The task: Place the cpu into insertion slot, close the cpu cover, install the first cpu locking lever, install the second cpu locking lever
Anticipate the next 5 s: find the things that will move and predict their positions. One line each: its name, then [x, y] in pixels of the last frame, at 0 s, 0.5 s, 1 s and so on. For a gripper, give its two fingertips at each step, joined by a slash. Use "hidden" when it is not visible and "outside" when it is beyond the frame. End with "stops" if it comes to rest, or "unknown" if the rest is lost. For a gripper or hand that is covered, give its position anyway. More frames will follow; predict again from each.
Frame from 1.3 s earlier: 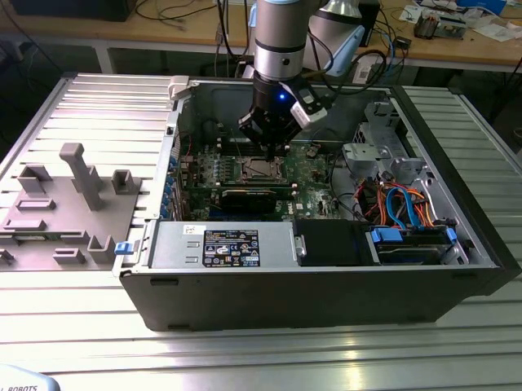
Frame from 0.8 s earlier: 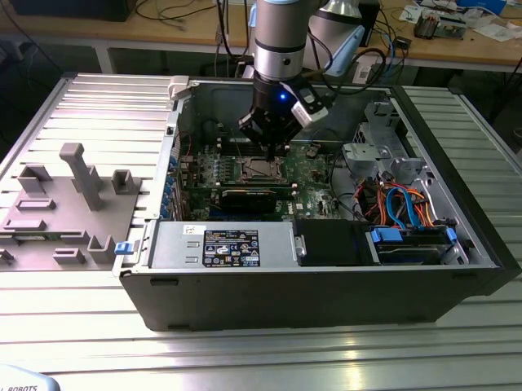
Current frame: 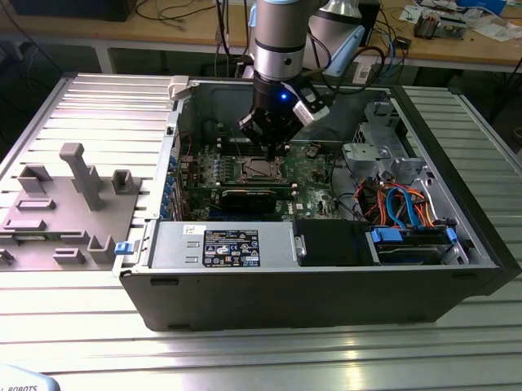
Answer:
gripper: [269, 158]/[269, 158] [270, 158]/[269, 158] [270, 158]/[269, 158] [269, 159]/[269, 159] [269, 159]/[269, 159] [269, 159]/[268, 159] [268, 157]/[268, 157] [267, 157]/[267, 156] [252, 150]/[251, 150] [245, 150]/[245, 150] [241, 149]/[241, 149]

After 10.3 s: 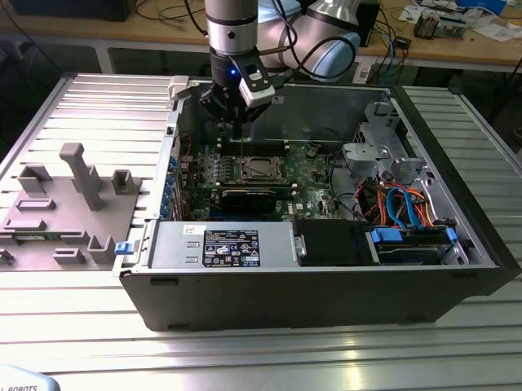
metal cpu locking lever: [242, 147] [242, 147] [244, 147] [249, 147] [254, 148] stops

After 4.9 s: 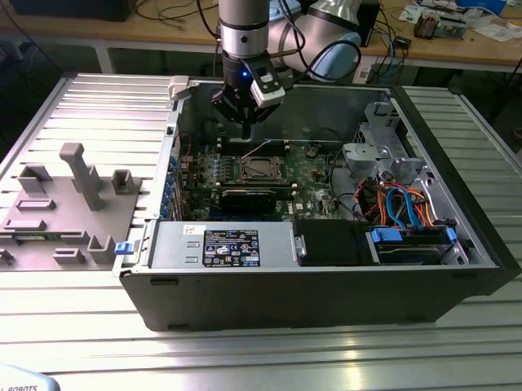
gripper: [247, 136]/[246, 136] [247, 138]/[247, 138] [248, 139]/[248, 139] [249, 141]/[249, 141] [249, 143]/[249, 143] [250, 146]/[249, 146] [250, 147]/[249, 148] [250, 149]/[249, 149] [252, 152]/[251, 152] [255, 154]/[255, 154] [257, 155]/[257, 155]

